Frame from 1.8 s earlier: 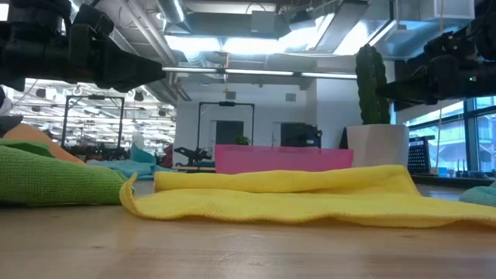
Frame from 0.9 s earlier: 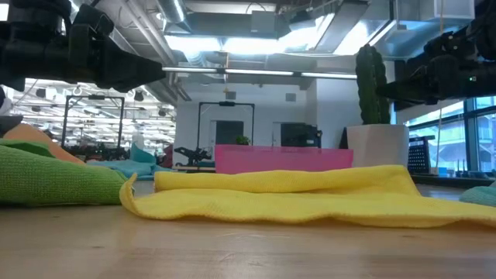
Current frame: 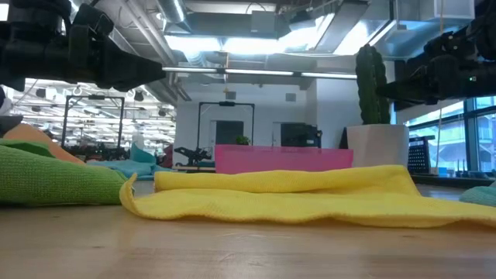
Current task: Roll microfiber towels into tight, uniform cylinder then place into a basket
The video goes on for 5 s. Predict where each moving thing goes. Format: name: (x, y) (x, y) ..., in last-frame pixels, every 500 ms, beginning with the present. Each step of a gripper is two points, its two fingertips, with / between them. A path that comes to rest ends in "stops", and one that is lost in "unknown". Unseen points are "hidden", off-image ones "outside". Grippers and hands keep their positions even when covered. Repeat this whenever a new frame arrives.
yellow microfiber towel: (298, 198) (298, 198) (298, 198) (298, 198) (298, 198) (298, 198) (298, 198) (300, 196) (302, 193) (310, 130) (312, 138)
robot's left gripper: (166, 73)/(162, 68) (166, 72)/(162, 67) (158, 11)/outside (185, 8)/outside (230, 28)/(221, 10) (202, 40)/(173, 23) (165, 156)/(116, 167) (146, 193)/(111, 203) (178, 173)/(177, 174) (214, 11)/(214, 11) (227, 31)/(227, 31)
robot's right gripper: (377, 89)/(376, 90) (378, 88)/(376, 90) (377, 89)/(376, 90) (377, 89)/(376, 90) (378, 88)/(376, 90) (377, 89)/(376, 90) (377, 89)/(376, 90) (378, 89)/(376, 90) (377, 89)/(376, 90) (377, 88)/(376, 90) (392, 47)/(385, 54)

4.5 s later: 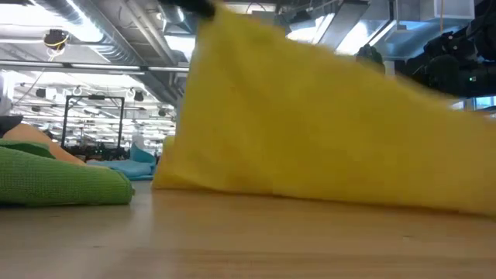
yellow microfiber towel: (310, 130) (312, 138) (322, 138) (322, 138) (322, 137) (322, 139) (322, 139) (322, 140) (322, 141) (319, 138) (301, 120)
robot's left gripper: (214, 11)/(214, 11) (227, 31)/(227, 31) (225, 59)/(225, 59) (227, 56)/(227, 56) (227, 56)/(227, 56) (227, 56)/(227, 56) (227, 56)/(227, 56) (229, 62)/(229, 62) (229, 62)/(229, 62) (229, 62)/(229, 62) (230, 58)/(230, 58)
robot's right gripper: (377, 88)/(376, 90) (392, 47)/(385, 54) outside outside outside outside/(392, 10) outside (415, 31)/(392, 51) (475, 105)/(448, 119) (477, 112)/(461, 119) (432, 75)/(431, 76)

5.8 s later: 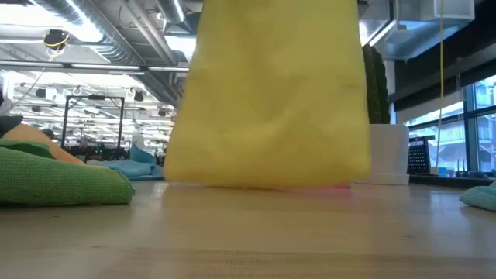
yellow microfiber towel: (273, 91) (274, 95) (276, 94) (301, 126) (310, 113) (359, 129) (370, 155) (367, 161) (365, 161) (360, 160) (358, 161)
robot's left gripper: outside outside (208, 26)/(208, 26) (208, 25)/(208, 25) (214, 43)/(214, 43) (231, 122)/(231, 122) (237, 150)/(237, 150) (235, 156)/(235, 156) (274, 70)/(273, 70) (302, 30)/(289, 15) (303, 42)/(278, 17)
robot's right gripper: outside outside (340, 10)/(340, 10) (331, 13)/(331, 13) outside outside outside outside outside outside outside

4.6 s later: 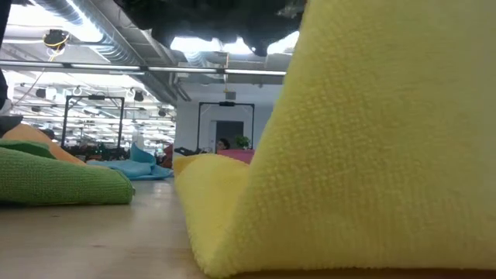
yellow microfiber towel: (360, 160) (358, 161) (361, 161) (364, 161) (326, 129) (262, 81) (271, 93) (268, 118) (271, 143) (273, 173) (275, 185)
robot's left gripper: (301, 20)/(284, 1) (303, 51)/(278, 24) (313, 87)/(302, 69) (315, 84)/(312, 78) (249, 2)/(249, 2) outside outside (97, 48)/(97, 48) (157, 78)/(157, 78) (184, 140)/(184, 140) (187, 170)/(186, 170)
robot's right gripper: outside outside outside outside outside outside outside outside (392, 65)/(392, 65) (367, 146)/(367, 146) (349, 164)/(349, 164)

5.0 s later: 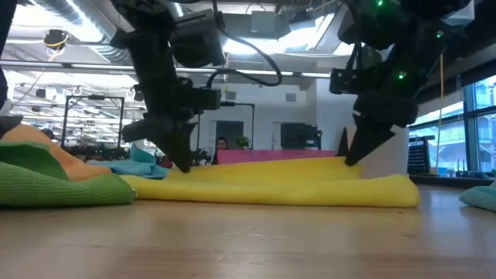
robot's left gripper: (187, 170)/(186, 170) (193, 136)/(190, 141) (194, 133)/(190, 137) (164, 151)/(156, 155) (71, 195)/(54, 201) (128, 150)/(116, 156) (157, 150)/(145, 158) (163, 161)/(150, 170) (172, 158)/(161, 167) (174, 158)/(156, 171) (177, 168)/(158, 183)
robot's right gripper: (349, 164)/(349, 164) (352, 155)/(352, 152) (350, 115)/(343, 121) (354, 143)/(351, 144) (374, 191)/(373, 191) (369, 190)/(369, 188) (350, 157)/(349, 157) (347, 156)/(346, 156) (342, 153)/(341, 153) (340, 152)/(339, 152) (334, 148)/(333, 148)

